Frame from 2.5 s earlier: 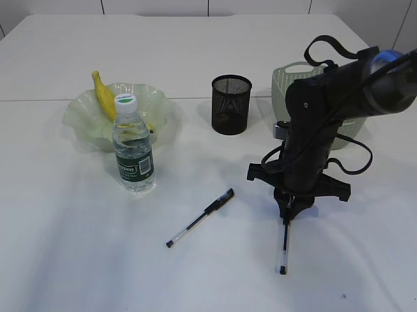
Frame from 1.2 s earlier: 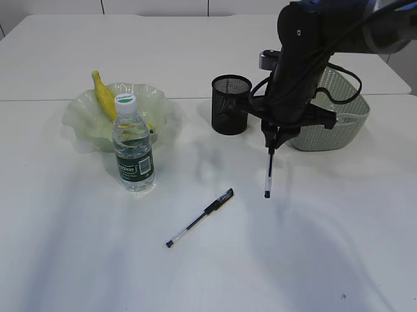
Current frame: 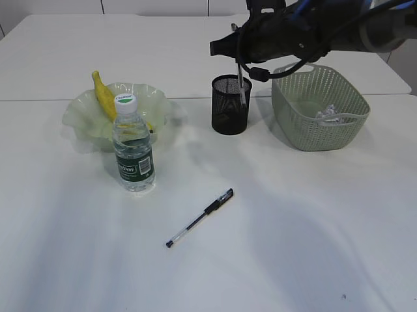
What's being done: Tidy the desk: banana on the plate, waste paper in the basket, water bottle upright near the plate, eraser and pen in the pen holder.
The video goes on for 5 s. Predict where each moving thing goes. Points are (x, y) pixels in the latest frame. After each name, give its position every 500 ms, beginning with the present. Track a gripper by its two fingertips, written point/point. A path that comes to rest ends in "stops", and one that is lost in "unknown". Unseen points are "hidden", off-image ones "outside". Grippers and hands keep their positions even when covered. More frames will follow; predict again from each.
black-capped clear pen: (238, 66) (227, 58) (215, 49) (220, 35) (226, 43) (227, 56) (233, 61) (235, 71) (235, 84) (230, 91) (225, 93)
robot's right gripper: (239, 52)/(242, 51) (236, 22)/(239, 22) (215, 35)/(218, 34) (224, 13)/(226, 13) (227, 29)/(230, 28) (229, 46)/(232, 45) (239, 50)/(241, 49) (240, 52)/(243, 51) (241, 55)/(244, 54) (240, 53)/(249, 50) (251, 29)/(260, 28)

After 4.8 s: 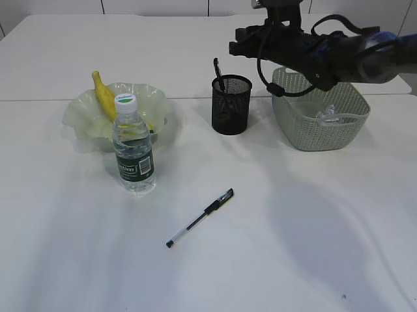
robot's left gripper: outside outside outside outside outside outside outside/(12, 64) (36, 97)/(63, 112) (90, 106)/(112, 119) (125, 144)/(143, 160) (140, 163)/(157, 178)
robot's right gripper: (244, 35)/(254, 34) (261, 20)/(271, 20) (283, 21)/(294, 20) (282, 5)/(295, 4) (302, 3)/(317, 0) outside (317, 9)/(332, 6) (320, 23)/(335, 19) (320, 29)/(335, 24) stops

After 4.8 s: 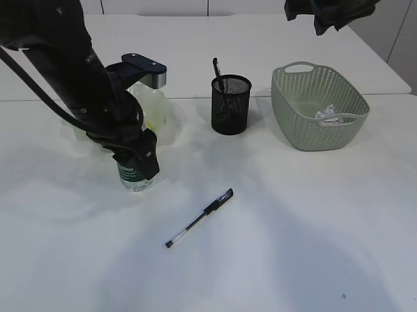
robot's left gripper: (133, 157)/(151, 171) (155, 175)/(171, 191) (162, 195)/(179, 211) (162, 223)/(180, 238) (170, 234)/(186, 253) (167, 226)/(182, 245) (188, 211)/(202, 231) (182, 222)/(195, 243) (181, 223)/(194, 244) (181, 226)/(192, 243) (181, 227)/(187, 239)
robot's right gripper: (321, 30)/(336, 26) (321, 30)/(336, 26) (323, 32)/(338, 28) (327, 30)/(342, 25) (324, 24)/(339, 19) (325, 22)/(340, 17) (328, 18)/(343, 13) stops

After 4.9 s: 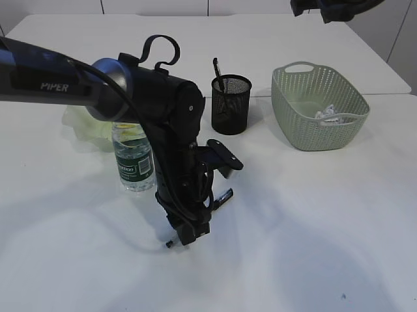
black-capped clear pen: (200, 218) (200, 218) (201, 219) (205, 226) (205, 223) (213, 208) (222, 190) (225, 184) (231, 171) (236, 158) (235, 153)
robot's left gripper: (181, 227)/(188, 239) (178, 227)/(183, 237) (177, 231)/(180, 236) (175, 237)/(176, 239) (173, 239)/(174, 241) (186, 215)/(187, 217) (194, 200)/(195, 202) (193, 200)/(195, 202) (209, 170)/(210, 172) (210, 166)/(211, 168) (209, 165)/(210, 167)
robot's right gripper: (328, 18)/(343, 12) (328, 18)/(343, 12) (329, 17)/(344, 12) (329, 17)/(344, 11) (330, 17)/(344, 11) (331, 15)/(346, 9) (336, 2)/outside outside outside outside outside

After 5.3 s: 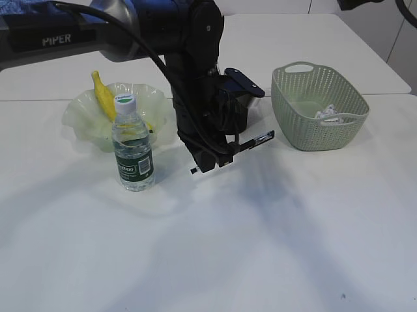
black-capped clear pen: (233, 153) (239, 138) (245, 121) (246, 104) (240, 85) (235, 61) (234, 33) (230, 7) (227, 0) (227, 0) (231, 0)
robot's left gripper: (205, 164)/(207, 165) (207, 158)/(209, 160) (218, 132)/(219, 134) (218, 122)/(219, 124) (214, 109)/(215, 110) (207, 80)/(209, 82) (206, 53)/(208, 55) (204, 27)/(206, 29) (201, 16)/(204, 17) (199, 4)/(201, 6) outside
robot's right gripper: outside (344, 1)/outside (350, 5)/outside (350, 3)/outside outside outside outside outside outside outside outside

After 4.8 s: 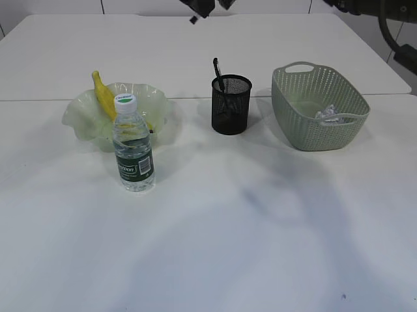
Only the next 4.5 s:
black-capped clear pen: (227, 0) (235, 0) (240, 0) (245, 0) (254, 0) (261, 0) (268, 0) (273, 0) (275, 0) (277, 0)
robot's left gripper: (202, 5)/(204, 7) outside outside outside outside outside outside outside outside outside

